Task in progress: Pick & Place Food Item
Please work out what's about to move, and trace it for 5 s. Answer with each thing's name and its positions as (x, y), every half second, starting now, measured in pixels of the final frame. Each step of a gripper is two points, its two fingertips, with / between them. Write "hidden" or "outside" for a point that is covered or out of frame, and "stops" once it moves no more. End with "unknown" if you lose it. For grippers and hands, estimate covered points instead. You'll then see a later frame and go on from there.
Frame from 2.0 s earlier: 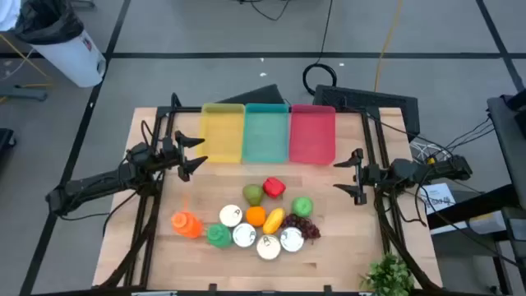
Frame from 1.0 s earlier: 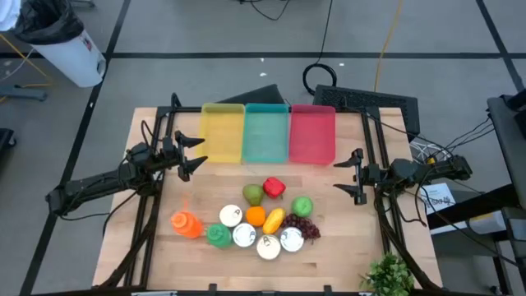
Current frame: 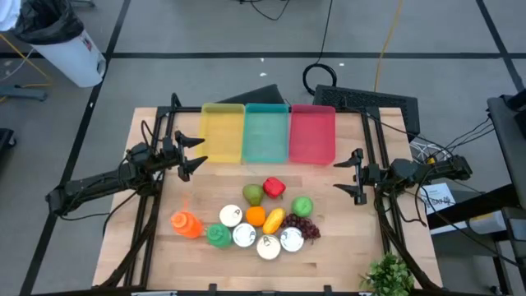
robot's right gripper: (330, 187)/(330, 170) (330, 187)/(330, 170) (330, 187)/(330, 170) (330, 187)/(330, 170) (330, 187)/(330, 170) (330, 187)/(330, 170) (330, 187)/(330, 170) (330, 187)/(330, 170) (332, 185)/(330, 170) (332, 181)/(328, 171) (337, 216)/(326, 201)

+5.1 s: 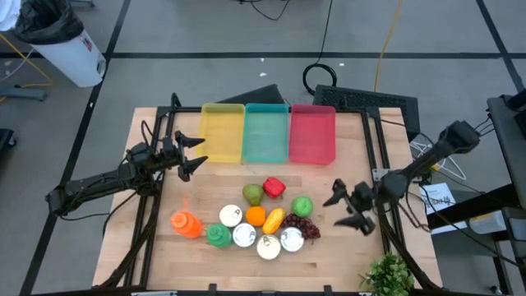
green apple: (302, 206) (302, 206) (302, 206) (302, 204) (302, 200) (302, 208) (303, 219) (304, 229) (309, 227) (317, 213) (317, 215)
robot's left gripper: (206, 141)/(209, 158) (206, 141)/(209, 158) (206, 141)/(209, 158) (206, 141)/(209, 158) (206, 141)/(209, 158) (206, 141)/(209, 158) (212, 153)/(209, 168) (238, 179)/(235, 201) (291, 201)/(288, 225) (307, 200)/(306, 224) (305, 210)/(304, 227)
robot's right gripper: (333, 227)/(322, 210) (302, 239)/(297, 221) (299, 214)/(302, 194) (301, 209)/(306, 191) (300, 206)/(304, 191) (301, 212)/(302, 197) (315, 234)/(308, 216) (309, 235)/(302, 216) (323, 233)/(316, 214) (327, 221)/(321, 202) (326, 222)/(321, 204)

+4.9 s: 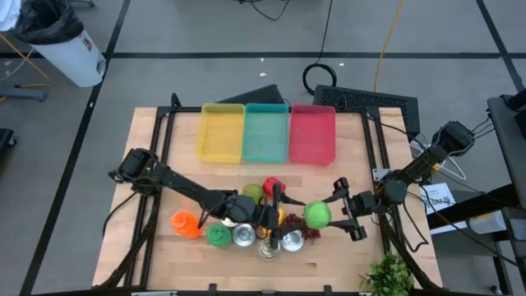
green apple: (317, 215) (318, 216) (319, 217) (320, 215) (319, 213) (319, 213) (319, 214) (319, 214) (318, 212) (294, 185) (264, 151)
robot's left gripper: (305, 208)/(304, 228) (306, 209)/(305, 219) (306, 215)/(305, 224) (306, 216)/(305, 227) (307, 211)/(306, 225) (307, 208)/(306, 223) (307, 212)/(307, 217) (308, 216)/(307, 220) (308, 213)/(308, 213) (286, 188)/(286, 189) (254, 133)/(254, 133)

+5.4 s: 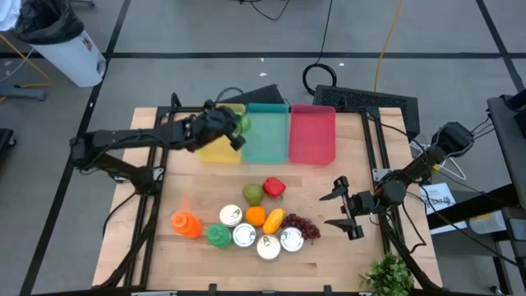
green apple: (240, 124) (220, 113) (217, 117) stops
red bell pepper: (274, 187) (274, 187) (274, 187) (274, 187) (274, 187) (274, 187) (274, 187) (274, 187) (272, 187) (270, 187) (284, 206)
robot's left gripper: (237, 114)/(237, 114) (220, 107)/(220, 107) (215, 112)/(215, 112) (210, 113)/(210, 113) (206, 111)/(214, 113) (211, 101)/(221, 104) (222, 110)/(230, 116) (227, 116)/(234, 124) (227, 117)/(234, 125) (227, 119)/(235, 127) (256, 161)/(260, 172)
robot's right gripper: (324, 221)/(319, 201) (319, 212)/(317, 192) (319, 212)/(317, 193) (319, 212)/(317, 193) (318, 213)/(316, 193) (305, 208)/(307, 191) (283, 204)/(289, 189) (270, 197)/(277, 179) (269, 194)/(277, 179) (270, 194)/(275, 181) (290, 213)/(292, 198)

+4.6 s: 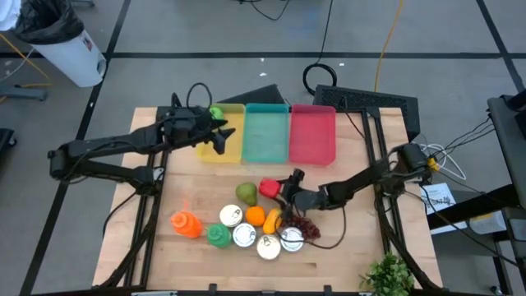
red bell pepper: (270, 187) (288, 210) (292, 215) (292, 214) (291, 214) (289, 216) (289, 215) (288, 203) (283, 191) (278, 188) (280, 185)
robot's left gripper: (229, 124)/(236, 132) (265, 174)/(267, 184) (280, 191)/(281, 204) (281, 194)/(280, 212) (284, 205)/(281, 225) (288, 207)/(285, 227) (288, 211)/(285, 225) (284, 190)/(285, 205) (279, 186)/(279, 201) (276, 177)/(274, 193) (277, 178)/(275, 194)
robot's right gripper: (272, 197)/(276, 183) (294, 220)/(295, 203) (297, 226)/(297, 209) (296, 221)/(297, 205) (294, 223)/(295, 206) (292, 228)/(292, 210) (292, 227)/(292, 209) (309, 225)/(309, 206) (306, 215)/(308, 198) (297, 204)/(296, 185) (289, 202)/(288, 178)

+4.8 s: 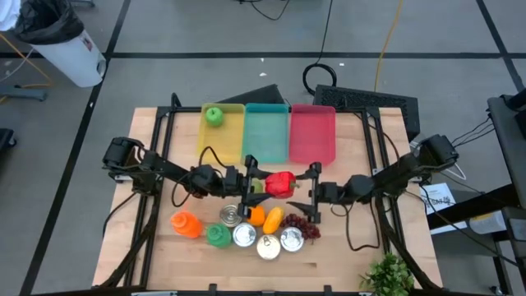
red bell pepper: (280, 185) (279, 184) (282, 191) (287, 200) (293, 208) (293, 209) (293, 209) (292, 209) (285, 226) (298, 248) (298, 247)
robot's left gripper: (276, 179)/(275, 194) (276, 177)/(275, 193) (278, 177)/(276, 198) (282, 180)/(284, 204) (298, 199)/(297, 221) (301, 200)/(301, 216) (300, 203)/(301, 209) (301, 202)/(301, 202) (293, 197)/(293, 198) (287, 188)/(288, 194) (283, 183)/(286, 199)
robot's right gripper: (287, 200)/(288, 177) (284, 199)/(283, 175) (282, 195)/(281, 178) (291, 212)/(290, 197) (294, 219)/(293, 204) (294, 217)/(293, 203) (294, 217)/(293, 203) (294, 218)/(293, 202) (297, 224)/(295, 202) (298, 241)/(292, 218) (306, 253)/(297, 230)

